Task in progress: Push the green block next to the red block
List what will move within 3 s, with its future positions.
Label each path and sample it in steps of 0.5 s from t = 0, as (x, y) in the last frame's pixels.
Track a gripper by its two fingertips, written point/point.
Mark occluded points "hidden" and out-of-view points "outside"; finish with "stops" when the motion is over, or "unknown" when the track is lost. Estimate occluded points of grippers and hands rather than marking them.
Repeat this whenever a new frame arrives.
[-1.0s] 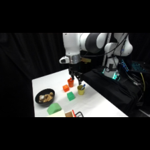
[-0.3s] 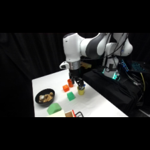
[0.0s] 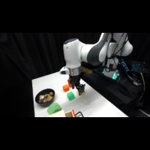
green cube block: (71, 96) (71, 96) (71, 96) (69, 95) (68, 93) (66, 92) (65, 92)
black robot gripper: (73, 89)/(80, 95) (73, 95)/(80, 102) (74, 100)/(81, 107) (71, 97)/(77, 104) (68, 95)/(73, 101) (65, 93)/(70, 99) (64, 92)/(69, 98)

